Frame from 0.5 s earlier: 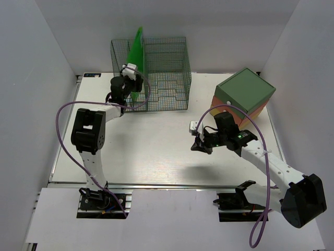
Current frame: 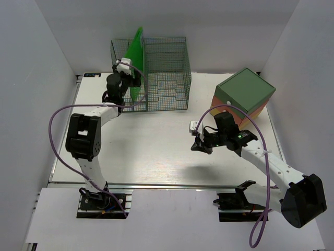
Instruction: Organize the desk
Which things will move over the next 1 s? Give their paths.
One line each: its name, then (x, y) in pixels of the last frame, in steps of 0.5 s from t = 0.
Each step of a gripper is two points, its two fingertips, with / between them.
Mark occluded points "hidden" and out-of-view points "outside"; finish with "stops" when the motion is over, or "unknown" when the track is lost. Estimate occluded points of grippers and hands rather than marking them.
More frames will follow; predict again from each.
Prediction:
robot's left gripper: (127, 70)/(140, 73) (112, 64)/(127, 65) (126, 110)/(140, 116)
robot's right gripper: (191, 149)/(191, 149) (191, 153)/(192, 143) (197, 134)/(207, 122)

